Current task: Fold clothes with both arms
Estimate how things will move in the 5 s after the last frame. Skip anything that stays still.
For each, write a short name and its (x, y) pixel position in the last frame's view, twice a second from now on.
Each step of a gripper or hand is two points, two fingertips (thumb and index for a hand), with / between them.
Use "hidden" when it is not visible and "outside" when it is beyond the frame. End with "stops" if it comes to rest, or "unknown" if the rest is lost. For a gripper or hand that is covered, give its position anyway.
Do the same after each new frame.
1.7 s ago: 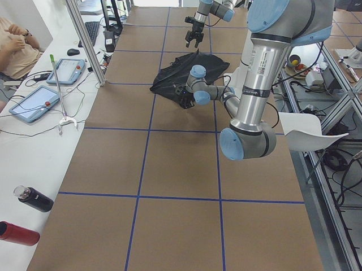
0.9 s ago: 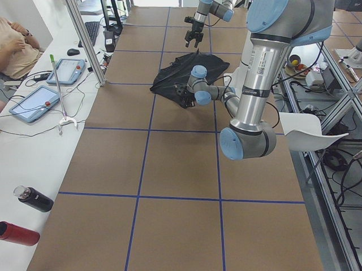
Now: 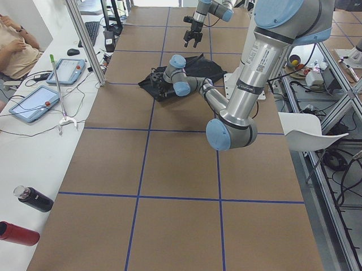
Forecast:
black garment: (181, 77) (173, 79) (164, 81) stops
robot's left gripper: (159, 96)/(159, 95) (127, 89)/(127, 89) (118, 87)/(118, 86) (126, 96)/(126, 85) (140, 101)/(141, 90) (152, 105)/(152, 93) stops
robot's right gripper: (186, 47)/(194, 48) (186, 47)/(194, 48) (184, 50)/(192, 50) (186, 57)/(193, 56) (197, 67)/(196, 62) (199, 71)/(196, 67) (198, 72)/(195, 68) (198, 72)/(195, 69) (197, 71)/(196, 70) (196, 70)/(196, 70) (196, 65)/(196, 65)

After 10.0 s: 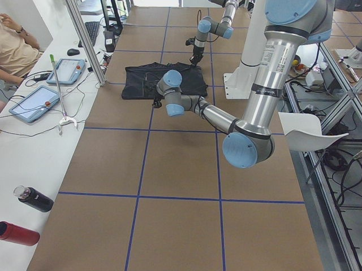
hand on the right: (5, 15)/(1, 16) (5, 16)/(1, 16) (5, 16)/(1, 16) (5, 16)/(1, 17) (5, 16)/(1, 17) (5, 16)/(1, 17) (5, 16)/(1, 17) (6, 17)/(2, 18) (15, 21)/(10, 22) stops
robot's left gripper: (154, 104)/(153, 92) (155, 103)/(154, 90) (170, 91)/(165, 79) (187, 92)/(182, 82) (203, 96)/(198, 88) (209, 96)/(205, 89) (210, 95)/(205, 90) (208, 92)/(207, 92) (208, 88)/(208, 88) (211, 80)/(211, 80) (210, 68)/(210, 68)
robot's right gripper: (194, 68)/(195, 68) (195, 66)/(195, 66) (196, 65)/(196, 65) (197, 64)/(197, 64) (197, 63)/(198, 63) (197, 63)/(198, 63) (197, 63)/(198, 63) (197, 63)/(198, 63) (198, 63)/(198, 62) (203, 57)/(203, 57) (204, 51)/(204, 51)

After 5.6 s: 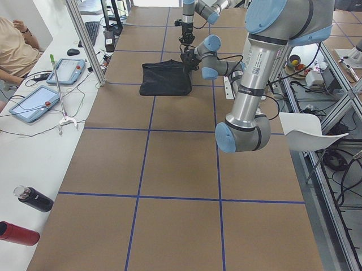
black garment: (167, 78) (165, 78) (162, 78) (160, 78) (159, 78) stops
hand on the right: (18, 21)/(13, 22) (19, 21)/(14, 23) (20, 21)/(15, 23) (20, 21)/(15, 24) (21, 22)/(16, 25) (22, 22)/(17, 25) (25, 23)/(20, 27) (28, 24)/(25, 28) (30, 25)/(34, 30) (34, 28)/(42, 32) (40, 32)/(47, 37)
robot's left gripper: (186, 65)/(186, 65) (171, 73)/(171, 72) (162, 75)/(161, 75) (154, 78)/(154, 78) (141, 84)/(140, 82) (129, 91)/(126, 79) (135, 90)/(132, 77) (138, 88)/(136, 75) (141, 86)/(139, 72) (142, 87)/(140, 73) (142, 90)/(140, 76)
robot's right gripper: (186, 51)/(187, 51) (175, 54)/(175, 54) (164, 54)/(164, 54) (156, 57)/(157, 57) (147, 60)/(147, 60) (133, 54)/(139, 52) (136, 52)/(145, 49) (149, 60)/(153, 58) (150, 67)/(150, 67) (138, 64)/(138, 64) (130, 53)/(130, 53)

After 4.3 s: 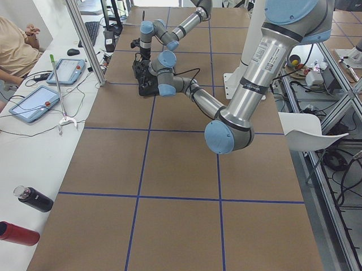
hand on the right: (32, 25)/(40, 30) (37, 30)/(45, 35) (43, 35)/(50, 39) (45, 37)/(51, 42) (43, 36)/(49, 41) (41, 36)/(47, 41) (42, 36)/(48, 40) (42, 36)/(48, 40) (42, 36)/(48, 40) stops
robot's left gripper: (142, 85)/(140, 72) (142, 88)/(140, 74) (142, 93)/(142, 79) (139, 107)/(142, 95) (148, 127)/(150, 124) (150, 152)/(155, 144) (148, 171)/(158, 155) (150, 177)/(159, 161) (151, 173)/(159, 156) (153, 166)/(161, 149) (152, 168)/(159, 150)
robot's right gripper: (144, 68)/(144, 68) (132, 59)/(132, 59) (134, 43)/(134, 43) (148, 23)/(148, 23) (169, 17)/(169, 16) (178, 11)/(178, 7) (180, 6)/(180, 1) (180, 8)/(180, 4) (180, 12)/(179, 7) stops

